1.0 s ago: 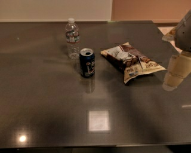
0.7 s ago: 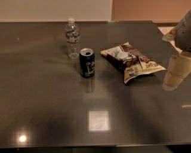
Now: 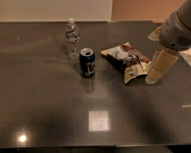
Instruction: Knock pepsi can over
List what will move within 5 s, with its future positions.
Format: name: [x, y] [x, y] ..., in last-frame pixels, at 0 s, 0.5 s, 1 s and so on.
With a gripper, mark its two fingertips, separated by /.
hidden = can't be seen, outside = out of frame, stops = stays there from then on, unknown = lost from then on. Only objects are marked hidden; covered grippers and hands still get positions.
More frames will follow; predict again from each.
blue Pepsi can: [87, 63] [87, 63] [87, 63] [87, 63] [87, 63] [87, 63] [87, 63] [87, 63] [87, 63] [91, 61] [95, 59]
robot gripper: [150, 82]/[150, 37] [134, 77]/[138, 37] [121, 75]/[128, 38] [110, 74]/[119, 39] [98, 73]/[110, 41] [93, 72]/[105, 41] [87, 71]/[100, 41] [84, 68]/[93, 48] [81, 65]/[87, 54] [85, 63]/[90, 52] [90, 62]/[93, 50]

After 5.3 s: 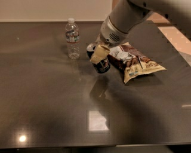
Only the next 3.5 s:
blue Pepsi can: [98, 58] [102, 61] [105, 63] [107, 66] [106, 69] [105, 70] [95, 74] [86, 78]
robot gripper: [93, 61]/[95, 49] [97, 65]/[98, 52] [101, 68]/[101, 55] [104, 72]/[103, 58] [103, 74]/[102, 60] [102, 75]/[100, 61] [104, 81]/[97, 58] [105, 86]/[94, 53]

